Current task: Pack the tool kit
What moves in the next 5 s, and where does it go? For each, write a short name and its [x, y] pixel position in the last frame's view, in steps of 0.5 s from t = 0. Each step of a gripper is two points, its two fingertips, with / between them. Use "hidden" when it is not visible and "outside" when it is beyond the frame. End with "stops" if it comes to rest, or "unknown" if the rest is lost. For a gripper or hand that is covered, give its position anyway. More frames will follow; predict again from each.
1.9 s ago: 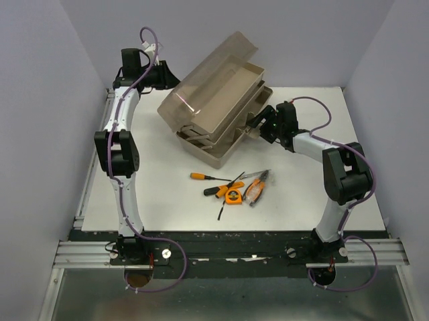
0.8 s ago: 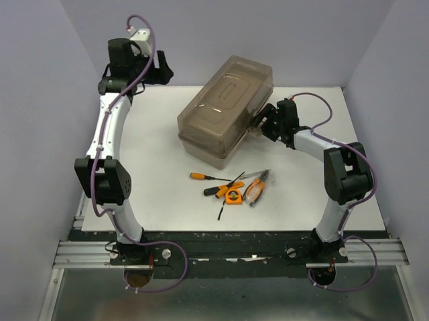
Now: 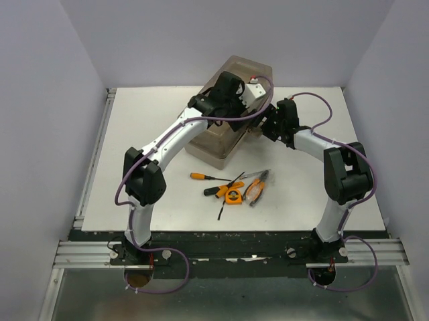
beige cantilever toolbox: [225, 112] [225, 109] [223, 105] [221, 100] [223, 101] [226, 102] [227, 105] [227, 106] [227, 107] [227, 111] [226, 118]
orange-handled screwdriver: [229, 186] [229, 186] [229, 186] [229, 186] [229, 186] [229, 186] [229, 186] [229, 186] [229, 187] [230, 190] [231, 195]
robot's left gripper: [229, 103]/[241, 122] [223, 97]/[235, 116] [201, 64]/[218, 82] [173, 49]/[195, 62] [178, 57]/[198, 69] [175, 62]/[195, 74] [157, 66]/[181, 75] [162, 86]/[185, 93] [158, 84]/[180, 91] [164, 93]/[167, 94] [158, 116]/[160, 116]
robot's right gripper: [251, 122]/[263, 132] [251, 121]/[262, 131] [251, 121]/[262, 130] [252, 121]/[263, 130] [257, 125]/[269, 134] [266, 133]/[277, 143] [270, 136]/[282, 146] [271, 136]/[283, 146] [271, 137]/[285, 147] [270, 139]/[283, 148] [266, 137]/[280, 146]

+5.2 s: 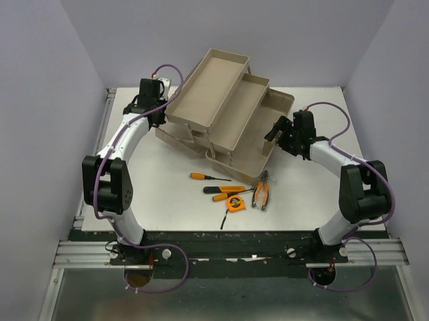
orange-handled pliers: [261, 191] [266, 193] [266, 194] [266, 194] [266, 194] [266, 194] [266, 194] [266, 194] [266, 194] [265, 194] [277, 183]
robot's left gripper: [155, 117]/[159, 118] [126, 108]/[149, 109] [126, 102]/[151, 103] [185, 117]/[205, 127] [194, 133]/[212, 143] [188, 128]/[207, 140] [164, 119]/[186, 126] [162, 119]/[184, 126] [162, 120]/[184, 126] [161, 119]/[184, 125] [153, 119]/[177, 124]
robot's right gripper: [266, 137]/[282, 147] [276, 133]/[292, 143] [290, 133]/[307, 145] [268, 151]/[283, 160] [265, 150]/[269, 152] [265, 124]/[283, 131] [274, 173]/[290, 179] [266, 197]/[279, 202] [269, 197]/[277, 201] [269, 197]/[272, 198] [287, 188]/[289, 189]

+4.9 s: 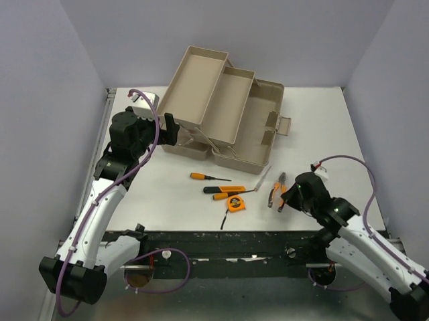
orange-handled pliers: [278, 192] [271, 147] [266, 153] [264, 156] [263, 156] [262, 155] [261, 133] [254, 140] [248, 150] [246, 153] [246, 153]
robot's right gripper: [284, 195]/[286, 196] [281, 143]/[283, 144] [263, 128]/[263, 128] [269, 140]/[283, 143] [261, 153]/[273, 155] [267, 154]/[268, 154] [268, 126]/[268, 126] [253, 126]/[253, 126] [247, 122]/[258, 127] [262, 130]/[274, 134] [261, 185]/[270, 189]

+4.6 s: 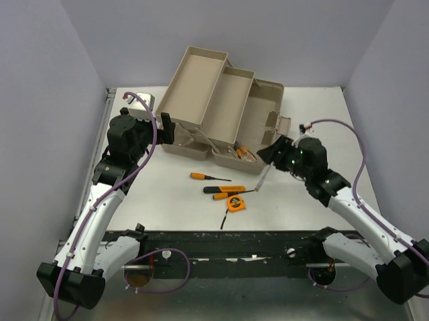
clear tester screwdriver: [263, 179] hidden hidden hidden hidden [277, 171] [259, 149] [242, 128] [234, 119] stops
robot's right gripper: [258, 151]/[269, 155] [262, 188]/[270, 192] [256, 186]/[262, 189] [257, 186]/[261, 188] [267, 194]/[267, 194] [282, 177]/[282, 177] [241, 116]/[241, 116] [232, 121]/[236, 122] [233, 121]/[245, 121] [227, 187]/[245, 181] [225, 204]/[243, 198]

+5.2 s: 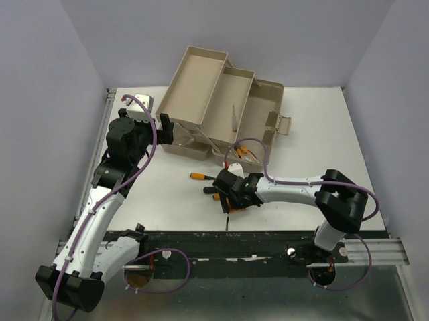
orange tape measure: [235, 205] [236, 202] [215, 121] [206, 103] [201, 103] [195, 104] stops
orange-handled screwdriver: [231, 195] [231, 194] [231, 195] [231, 195] [231, 195] [231, 195] hidden hidden [233, 203] [231, 192] [231, 143]
robot's right gripper: [227, 207]/[245, 202] [232, 204]/[246, 199] [216, 114]/[232, 109] [189, 101]/[203, 95] [188, 103]/[206, 94] [212, 113]/[230, 103] [201, 199]/[209, 187] [212, 203]/[219, 191] [218, 200]/[222, 194] [222, 187]/[222, 187] [246, 110]/[246, 110]

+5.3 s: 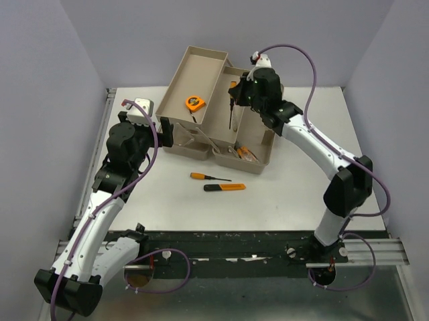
orange-handled screwdriver: [232, 104] [227, 109] [230, 117] [230, 116] [230, 116] [230, 116] [230, 116] [230, 116] hidden hidden [230, 116]
orange-handled screwdriver: [208, 177] [208, 177] [208, 177] [208, 177] [208, 177] [208, 177] [208, 178] [211, 169] [223, 136] [225, 120] [225, 112]
robot's left gripper: [147, 120]/[172, 124] [146, 120]/[172, 124] [146, 120]/[172, 124] [146, 120]/[172, 124] [146, 122]/[172, 125] [133, 121]/[160, 121] stops
robot's right gripper: [233, 91]/[233, 91] [228, 97]/[228, 97] [220, 101]/[233, 99] [195, 133]/[204, 118] [195, 172]/[200, 160] [196, 178]/[201, 166] [197, 177]/[200, 171] [197, 169]/[197, 169] [211, 131]/[211, 131] [232, 93]/[232, 93] [225, 105]/[225, 105]

